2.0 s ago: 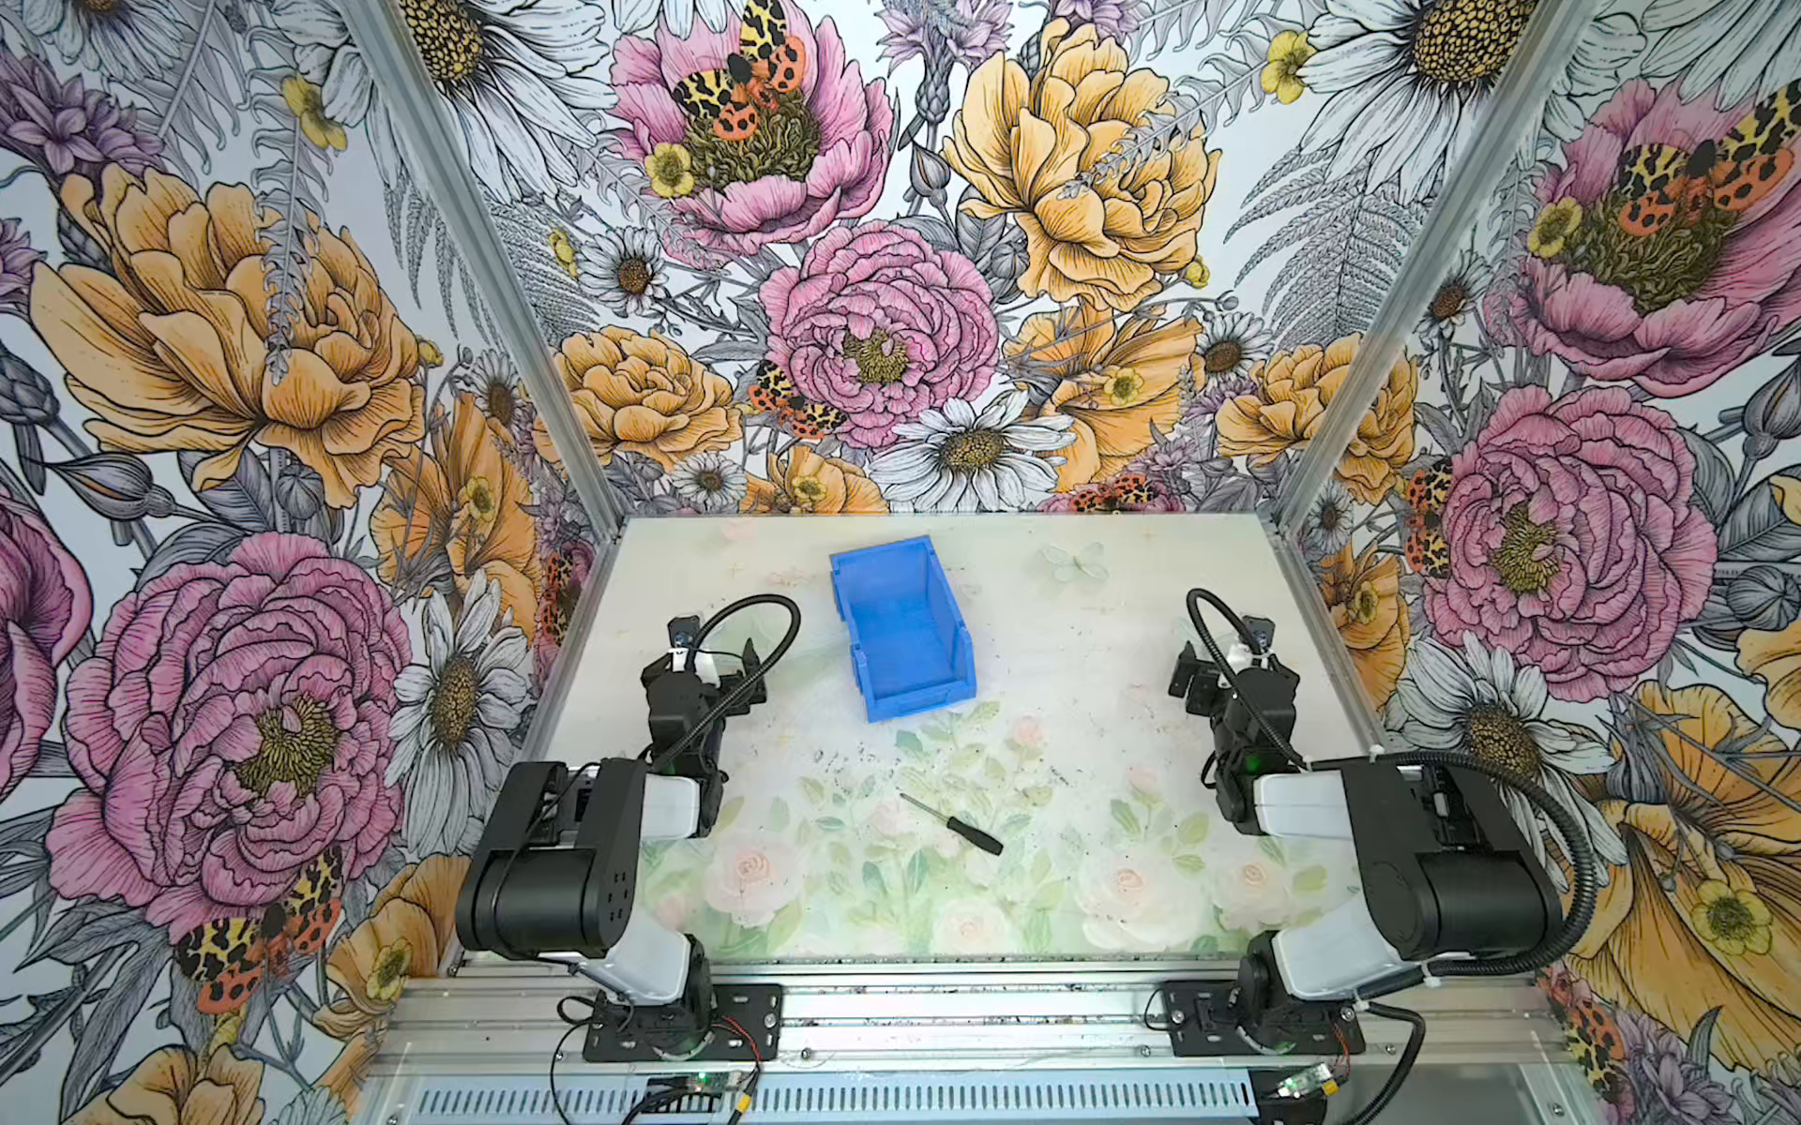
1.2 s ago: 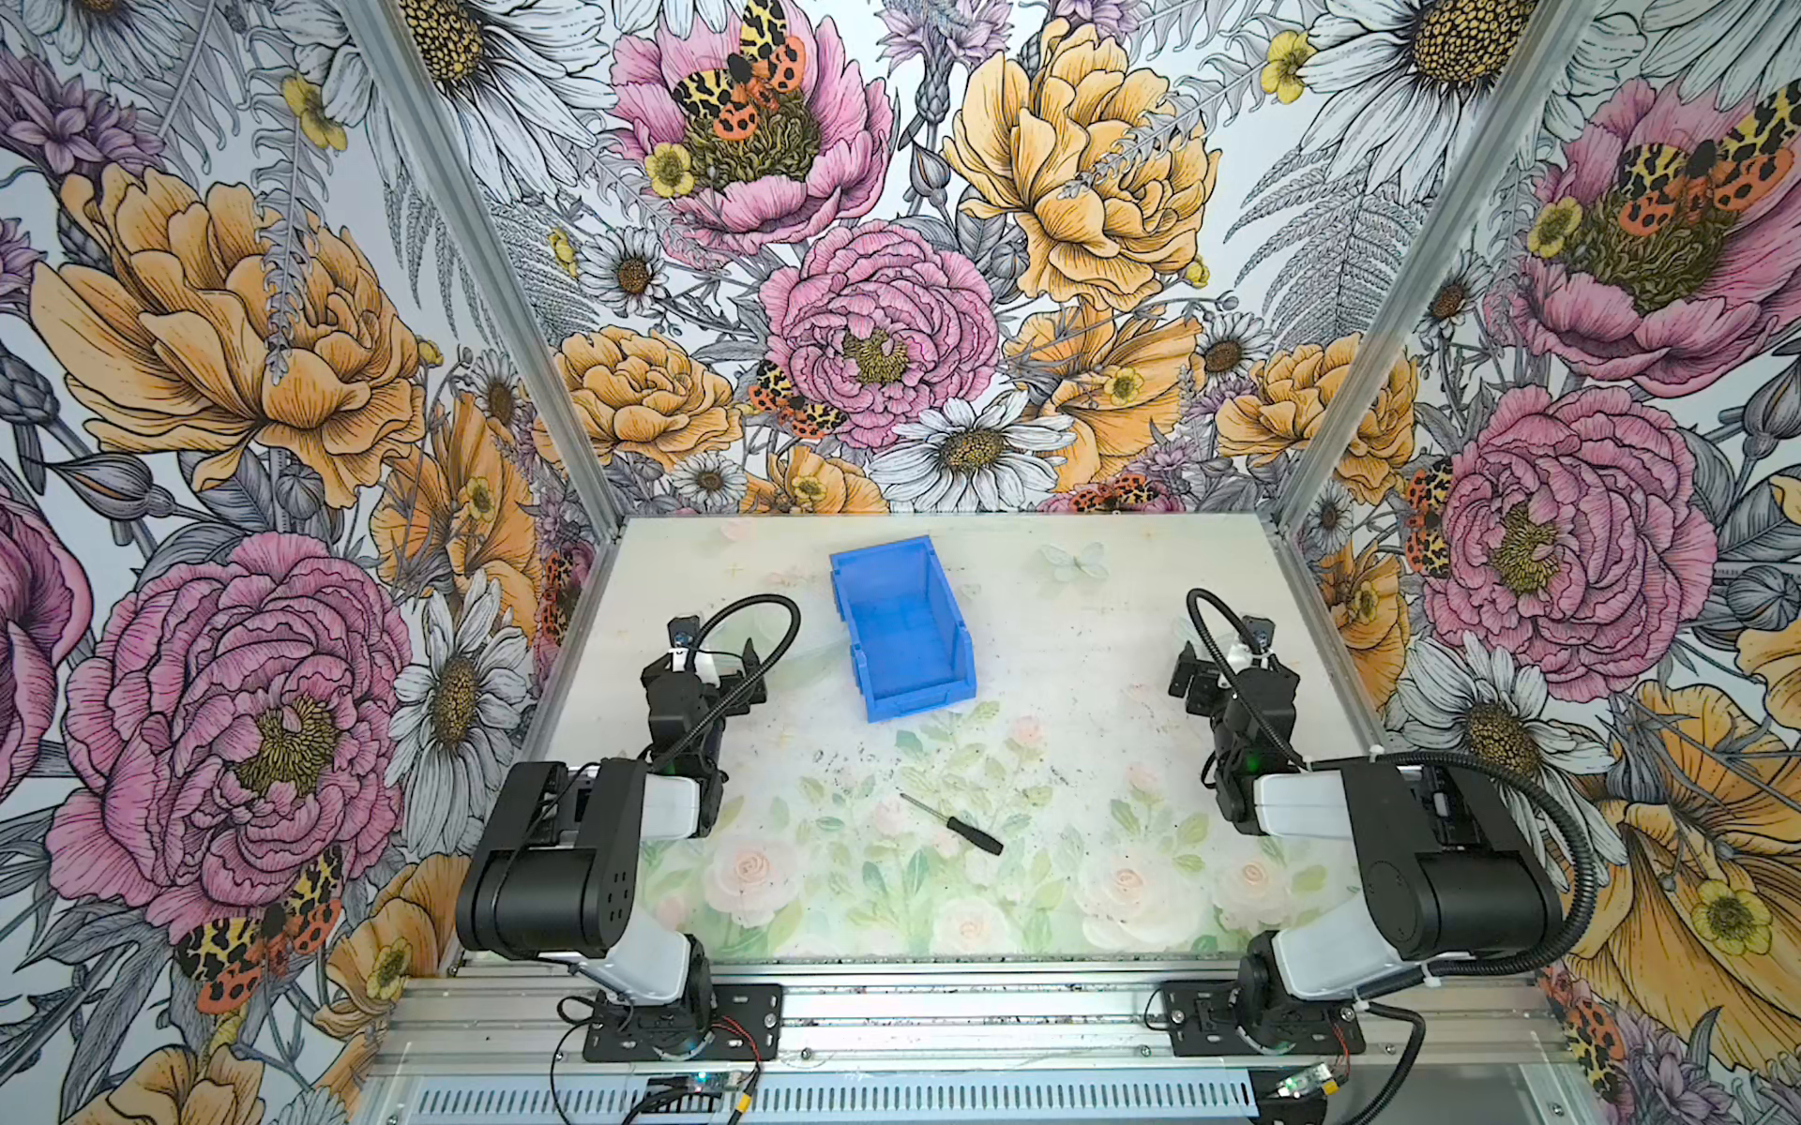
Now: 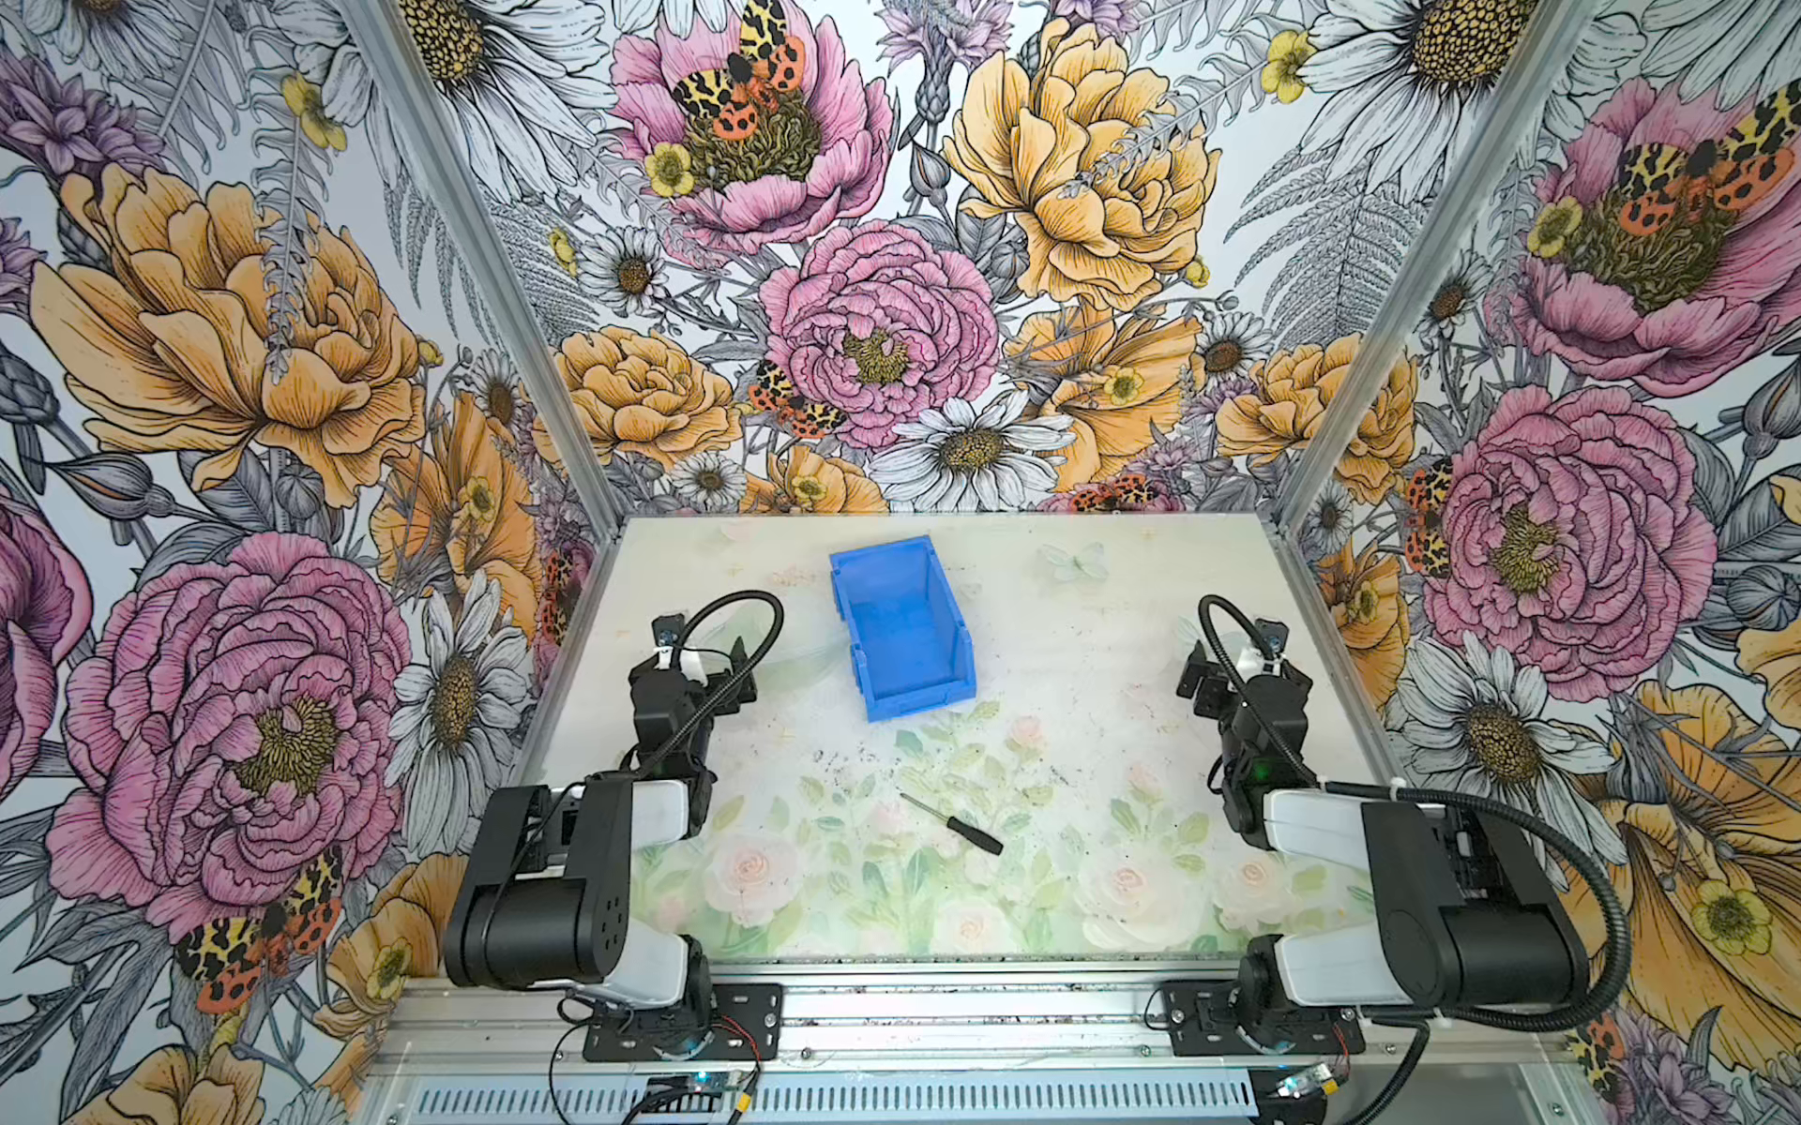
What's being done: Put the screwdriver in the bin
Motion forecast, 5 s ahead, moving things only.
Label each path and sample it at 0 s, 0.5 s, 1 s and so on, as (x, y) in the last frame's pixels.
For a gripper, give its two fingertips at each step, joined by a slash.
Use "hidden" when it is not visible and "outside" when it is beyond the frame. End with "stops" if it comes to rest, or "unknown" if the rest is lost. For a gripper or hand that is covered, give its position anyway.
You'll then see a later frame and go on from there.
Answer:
left gripper: (684, 638)/(740, 638) (678, 608)/(723, 622) (723, 615)/(754, 629) (827, 647)/(850, 658) (897, 728)/(909, 740) (917, 787)/(923, 796) (919, 804)/(925, 814) (916, 806)/(922, 817) (912, 800)/(918, 812) (908, 798)/(913, 809) (904, 789)/(910, 800)
right gripper: (1196, 644)/(1249, 644) (1227, 610)/(1272, 622) (1133, 650)/(1164, 643) (1036, 700)/(1061, 686) (999, 751)/(1016, 726) (974, 815)/(974, 785) (962, 836)/(974, 807) (959, 844)/(976, 818) (965, 846)/(980, 823) (974, 848)/(987, 829) (975, 815)/(987, 802)

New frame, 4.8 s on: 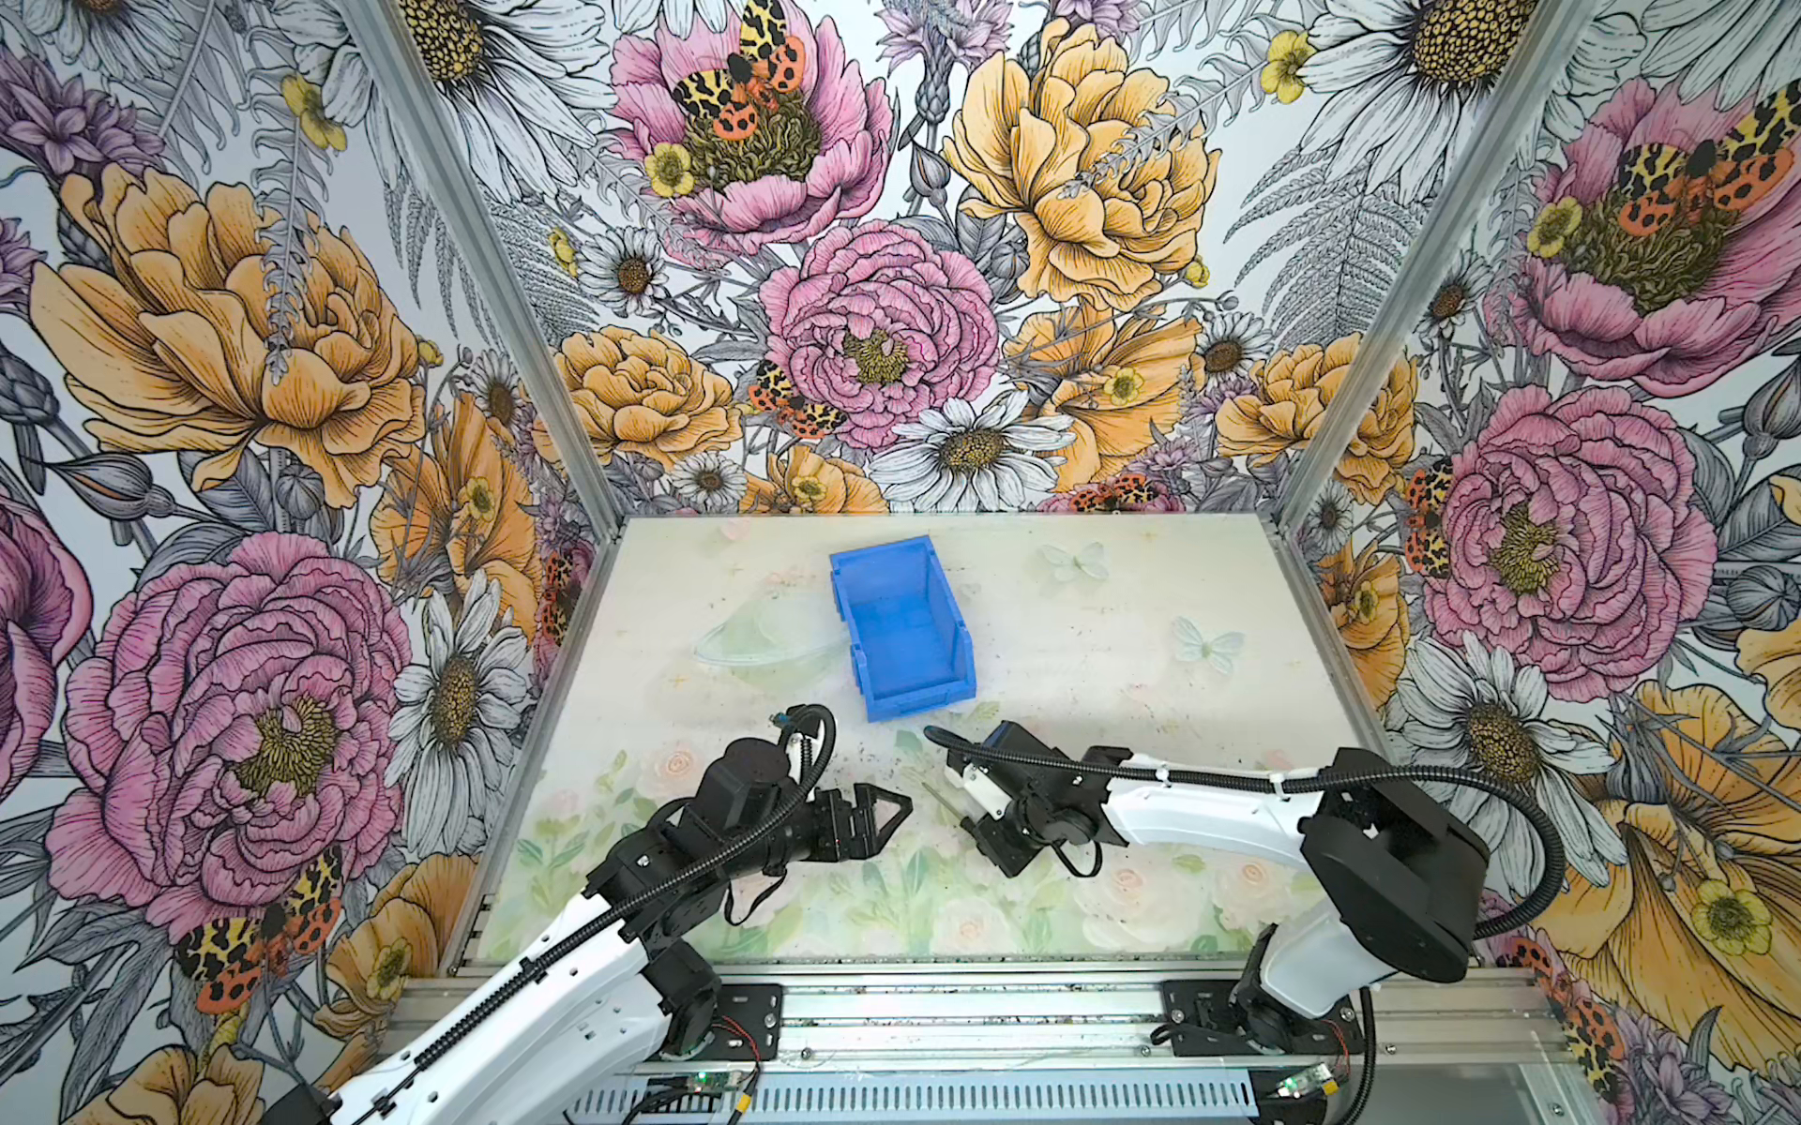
black-handled screwdriver: (971, 827) (957, 743) (943, 658) (924, 625) (910, 618) (904, 630) (891, 647) (878, 664) stops
left gripper: (906, 796)/(912, 807) (900, 778)/(907, 789) (893, 760)/(902, 771) (874, 728)/(884, 739) (860, 699)/(872, 711) (856, 685)/(870, 696) (845, 680)/(860, 691) (833, 675)/(850, 686) (759, 675)/(784, 678) (702, 681)/(738, 679) (682, 654)/(733, 654)
right gripper: (982, 847)/(993, 832) (965, 767)/(978, 756) (949, 688)/(963, 679) (926, 653)/(940, 645) (909, 642)/(924, 634) (903, 648)/(920, 638) (902, 637)/(917, 620) (900, 627)/(915, 602) (1028, 648)/(1047, 623) (1166, 673)/(1199, 655) (1178, 672)/(1223, 663)

